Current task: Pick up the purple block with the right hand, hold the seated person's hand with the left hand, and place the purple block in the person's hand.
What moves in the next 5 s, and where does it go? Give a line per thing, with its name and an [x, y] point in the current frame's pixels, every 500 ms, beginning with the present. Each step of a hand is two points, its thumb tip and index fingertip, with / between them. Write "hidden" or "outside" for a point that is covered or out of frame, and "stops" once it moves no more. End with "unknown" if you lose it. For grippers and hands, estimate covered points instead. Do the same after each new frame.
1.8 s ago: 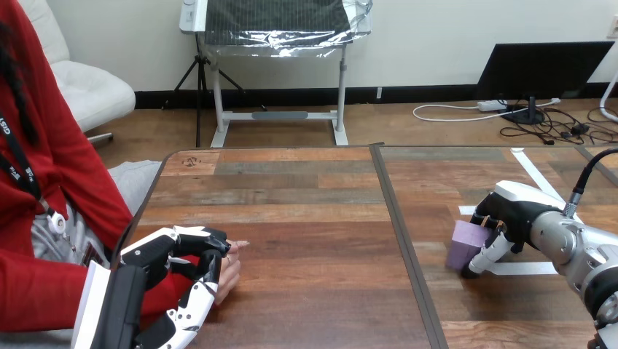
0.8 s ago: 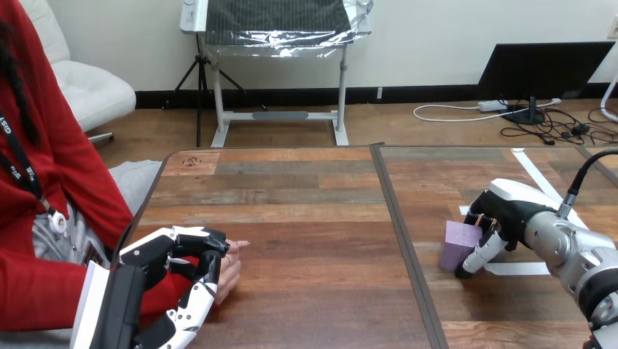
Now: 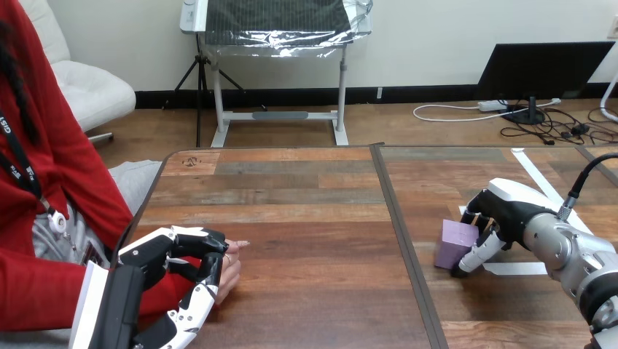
purple block: [457, 245] [450, 236] [442, 228] stops
left robot hand: [214, 255]/[226, 247] [215, 258]/[221, 244] [207, 262]/[209, 237] [206, 280]/[191, 233] [205, 310]/[165, 229] [193, 302]/[161, 215] [183, 294]/[159, 202] [180, 296]/[162, 207] [185, 302]/[170, 217] [190, 310]/[182, 230] [190, 317]/[185, 240]
right robot hand: [454, 273]/[463, 224] [447, 263]/[457, 216] [440, 255]/[448, 209] stops

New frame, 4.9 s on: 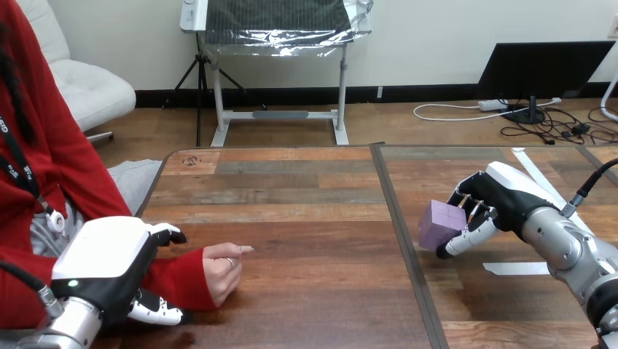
left robot hand: [190, 316]/[185, 240] [188, 318]/[184, 238] [186, 319]/[182, 236] [184, 319]/[183, 234] [182, 314]/[182, 237] [182, 309]/[182, 242] [183, 307]/[180, 244] [184, 306]/[177, 245] [185, 304]/[175, 246] [187, 304]/[175, 247] [192, 304]/[180, 248]
human hand: [253, 249]/[234, 261] [257, 252]/[237, 264] [261, 255]/[240, 266] [266, 259]/[244, 269] [271, 263]/[247, 271] stops

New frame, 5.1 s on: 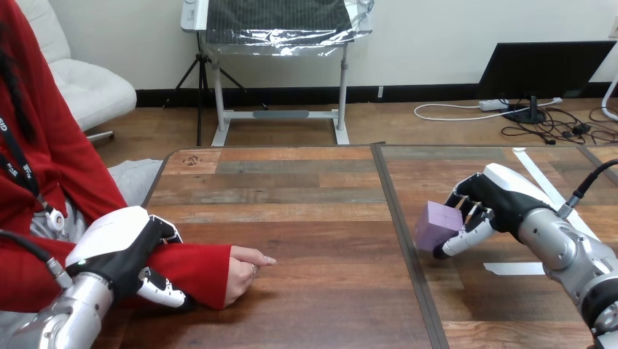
purple block: [438, 227] [431, 227] [423, 228] [417, 230] [410, 228] [390, 215] [369, 203] [349, 191] [333, 179] [322, 172] [310, 164]
left robot hand: [194, 304]/[181, 248] [195, 303]/[182, 247] [200, 303]/[185, 246] [204, 292]/[189, 236] [212, 268]/[194, 212] [220, 249]/[200, 192] [227, 230]/[205, 173] [233, 215]/[210, 157] stops
right robot hand: [436, 254]/[445, 207] [429, 253]/[437, 206] [421, 254]/[430, 207] [415, 256]/[424, 210] [408, 254]/[418, 206] [388, 243]/[396, 194] [369, 232]/[373, 182] [351, 220]/[352, 169] [339, 208]/[335, 156] [328, 201]/[320, 148] [317, 193]/[304, 140]
human hand: [275, 261]/[252, 271] [278, 258]/[256, 270] [283, 258]/[261, 271] [290, 231]/[287, 273] [295, 202]/[318, 264] [301, 185]/[330, 246] [308, 168]/[342, 227] [314, 154]/[352, 214] [320, 155]/[353, 221] [319, 147]/[352, 218] [318, 138]/[351, 215]

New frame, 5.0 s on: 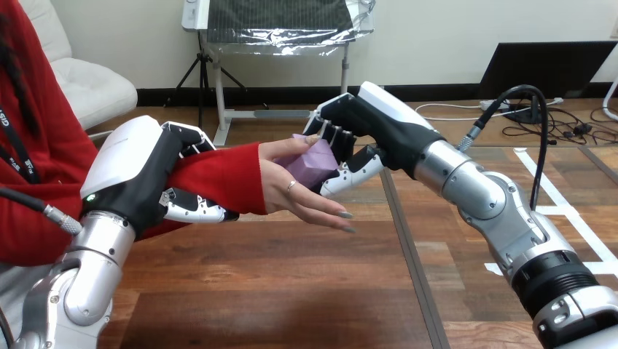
purple block: [310, 164] [310, 167] [309, 170] [309, 171] [306, 169] [304, 168] [305, 171] [301, 208] [295, 245] [274, 259] [263, 268]
left robot hand: [238, 215]/[213, 156] [238, 215]/[215, 156] [239, 215]/[217, 155] [239, 215]/[219, 156] [240, 215]/[220, 155] [246, 212]/[224, 151] [258, 206]/[228, 149] [262, 226]/[227, 165] [264, 256]/[219, 186] [260, 275]/[219, 207] [237, 262]/[219, 206]
right robot hand: [317, 193]/[304, 140] [317, 196]/[303, 143] [317, 198]/[302, 145] [316, 200]/[301, 147] [314, 198]/[301, 146] [308, 189]/[303, 145] [300, 175]/[308, 147] [311, 160]/[305, 150] [328, 145]/[307, 147] [348, 148]/[319, 144] [385, 165]/[338, 149]
human hand: [318, 138]/[351, 215] [318, 146]/[350, 219] [318, 154]/[349, 223] [317, 157]/[349, 227] [313, 155]/[347, 225] [308, 151]/[343, 217] [305, 150]/[337, 212] [304, 184]/[338, 241] [298, 229]/[339, 269] [278, 250]/[314, 273] [268, 260]/[299, 280]

